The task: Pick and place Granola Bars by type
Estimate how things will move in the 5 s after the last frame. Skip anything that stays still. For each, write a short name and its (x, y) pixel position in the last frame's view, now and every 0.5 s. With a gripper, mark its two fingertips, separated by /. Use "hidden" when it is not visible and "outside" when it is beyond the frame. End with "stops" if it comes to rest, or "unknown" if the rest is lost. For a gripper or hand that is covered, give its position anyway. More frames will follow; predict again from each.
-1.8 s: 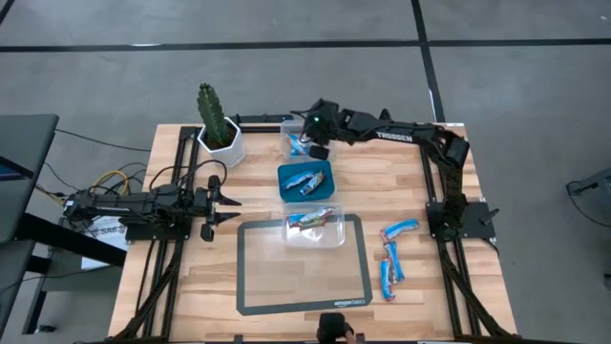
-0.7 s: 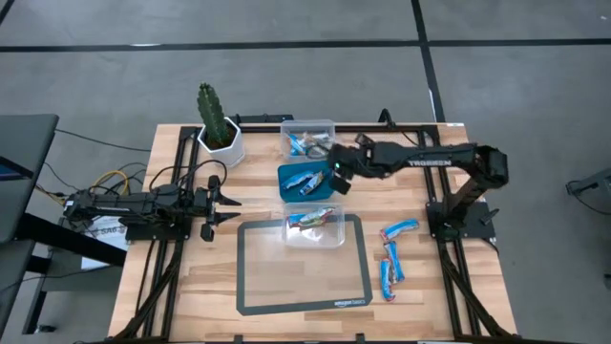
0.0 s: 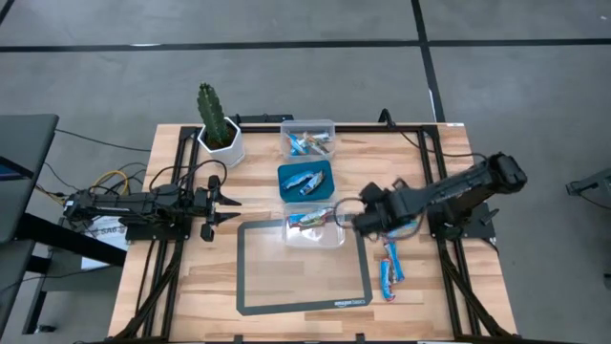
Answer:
blue granola bar: (393, 261) (393, 261) hidden hidden hidden hidden hidden (386, 265) (379, 258) (356, 228) (333, 185)
robot's right gripper: (373, 203)/(378, 198) (386, 241)/(391, 237) (393, 265)/(399, 262) (399, 264)/(405, 260) (394, 265)/(407, 259) (392, 264)/(403, 258) (390, 266)/(399, 261) (396, 267)/(402, 264) (393, 256)/(396, 255) (368, 221)/(370, 219) (342, 183)/(344, 181)

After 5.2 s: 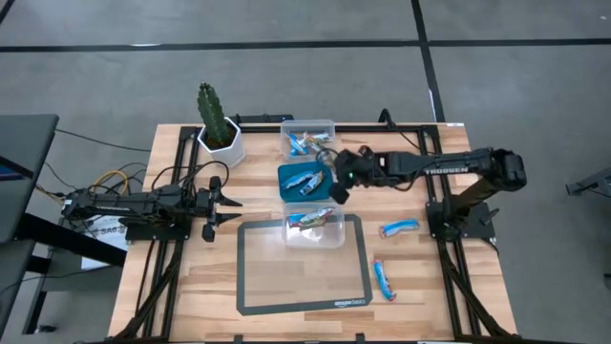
blue granola bar: (327, 168) (323, 167) (316, 171) (312, 177) stops
robot's right gripper: (336, 174)/(338, 172) (335, 167)/(336, 165) (319, 176)/(320, 174) (316, 179)/(317, 175) (321, 186)/(324, 177) (340, 189)/(344, 181) (374, 208)/(380, 202) (383, 231)/(390, 225) (379, 263)/(385, 258) (382, 277)/(388, 272) (380, 280)/(386, 275)

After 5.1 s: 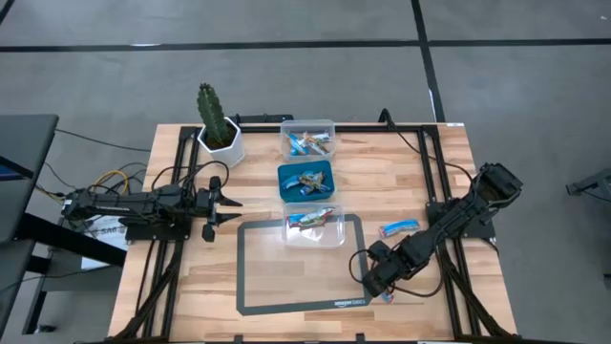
blue granola bar: (382, 282) (381, 282) (370, 268) (357, 249) (339, 224) (325, 205) (321, 219) (318, 235) (316, 240) stops
robot's right gripper: (379, 280)/(385, 275) (379, 280)/(380, 279) (374, 272)/(375, 271) (353, 250)/(353, 250) (330, 215)/(330, 214) (323, 206)/(323, 205) (323, 208)/(325, 204) (331, 214)/(333, 207) (373, 209)/(377, 203) (393, 221)/(398, 214) (396, 230)/(401, 221)

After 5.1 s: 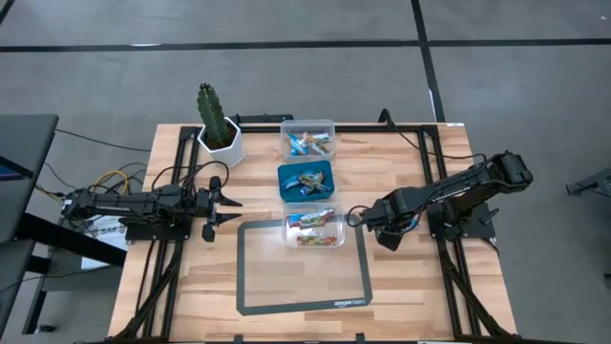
blue granola bar: (399, 227) (399, 227) (398, 228) (391, 228) hidden (340, 209) (331, 216) (322, 223) (313, 230) stops
robot's right gripper: (396, 230)/(401, 221) (391, 232)/(397, 221) (392, 235)/(396, 228) (387, 233)/(387, 233) (363, 217)/(363, 217) (332, 215)/(332, 215) (318, 222)/(318, 222) (314, 230)/(314, 230) (313, 232)/(314, 226) (339, 219)/(340, 211) (362, 207)/(363, 200)

